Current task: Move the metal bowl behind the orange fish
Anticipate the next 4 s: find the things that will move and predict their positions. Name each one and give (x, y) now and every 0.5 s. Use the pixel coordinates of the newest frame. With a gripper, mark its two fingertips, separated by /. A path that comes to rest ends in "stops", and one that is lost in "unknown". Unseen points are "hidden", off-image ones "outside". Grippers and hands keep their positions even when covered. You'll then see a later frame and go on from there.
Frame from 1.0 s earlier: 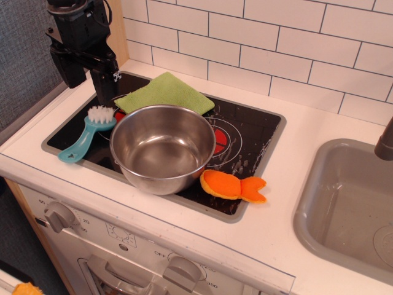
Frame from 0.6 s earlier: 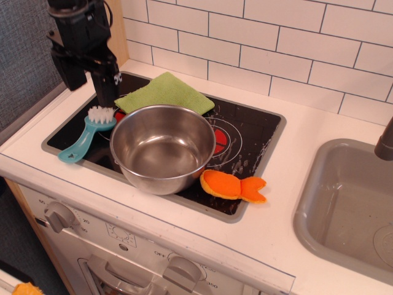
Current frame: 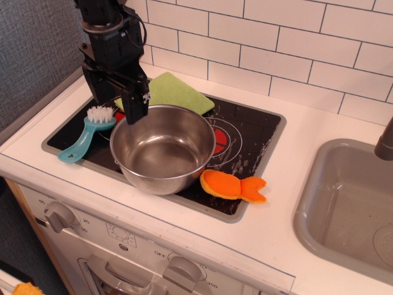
metal bowl: (163, 149) (163, 149) (162, 148) (206, 126) (251, 104) (263, 103) (255, 117) stops
orange plush fish: (232, 186) (232, 186) (232, 186) (239, 184) (245, 182) stops
black robot gripper: (105, 101)/(137, 120) (111, 120)/(137, 135) (120, 128)/(128, 134) (165, 104)/(173, 109) (210, 79)/(218, 84) (221, 79)/(232, 85) (211, 95)/(224, 101) (188, 91)/(212, 105) (165, 87)/(201, 109)

